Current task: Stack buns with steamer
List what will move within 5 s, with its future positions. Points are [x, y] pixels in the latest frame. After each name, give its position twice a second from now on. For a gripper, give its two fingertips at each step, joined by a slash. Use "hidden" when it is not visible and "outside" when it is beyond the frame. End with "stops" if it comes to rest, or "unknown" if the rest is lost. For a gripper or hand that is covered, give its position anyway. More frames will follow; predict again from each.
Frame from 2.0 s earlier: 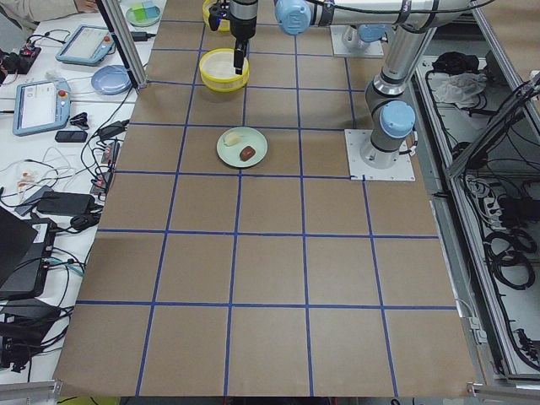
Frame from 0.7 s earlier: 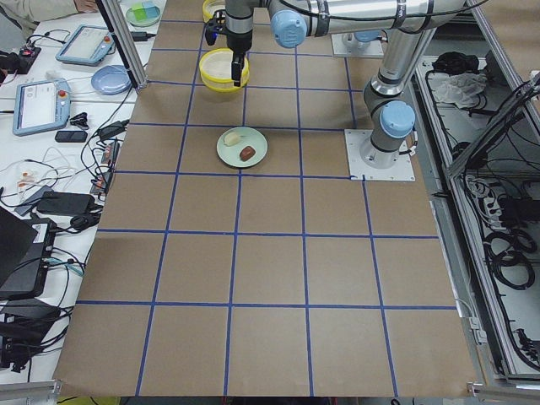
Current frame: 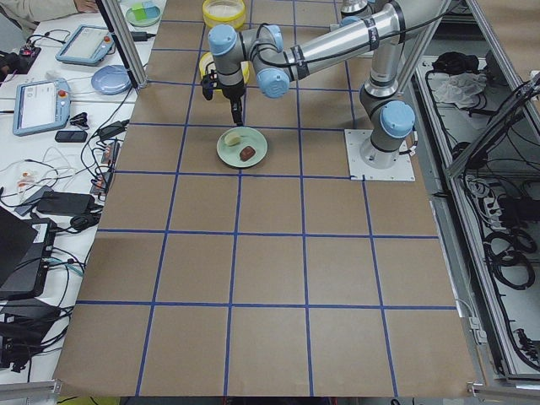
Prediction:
pale yellow bun: [232, 138] [231, 138] [229, 138] [228, 138] [215, 100] hidden hidden hidden hidden hidden hidden
left gripper: [238, 126]/[239, 117] [235, 130]/[236, 123] [232, 135]/[233, 129] [229, 140]/[230, 135] [217, 103]/[218, 98] [214, 81]/[215, 75] [219, 77]/[221, 71] [221, 75]/[223, 68] [220, 77]/[222, 69] [220, 95]/[222, 88] [219, 114]/[221, 106]

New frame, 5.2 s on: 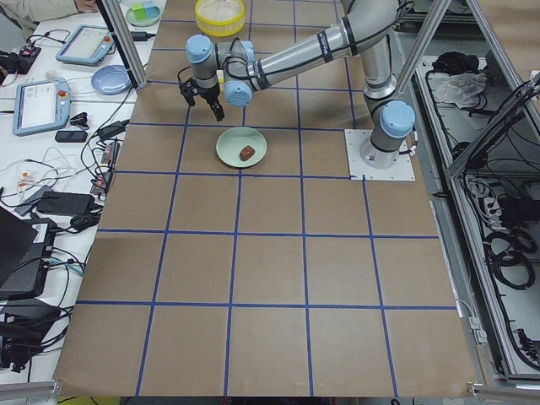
brown bun: [247, 154] [247, 154] [247, 154] [246, 153] [245, 151] [238, 147] [230, 142] [222, 137] [218, 113] [215, 82] [215, 57]
yellow steamer tier: [219, 15] [219, 31] [219, 47] [220, 56] stops
left gripper: [219, 121]/[221, 113] [230, 136]/[231, 128] [240, 151]/[241, 142] [245, 158]/[246, 150] [244, 156]/[245, 149] [238, 151]/[239, 145] [230, 146]/[231, 140] [222, 141]/[224, 135] [219, 118]/[220, 111] [216, 87]/[218, 80] [215, 61]/[217, 55]

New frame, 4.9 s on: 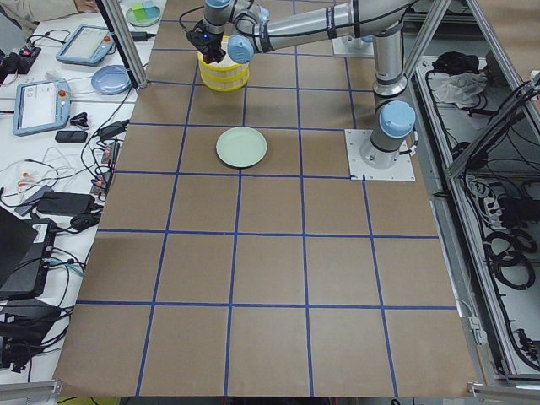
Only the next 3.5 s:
brown bun: [213, 57] [219, 59] [225, 61] [228, 62] [228, 62] hidden hidden [228, 62]
left gripper: [214, 62]/[216, 55] [219, 61]/[221, 54] [224, 60]/[226, 52] [222, 66]/[223, 58] [212, 80]/[213, 72] [221, 96]/[222, 88] [235, 86]/[235, 78] [248, 75]/[249, 67]

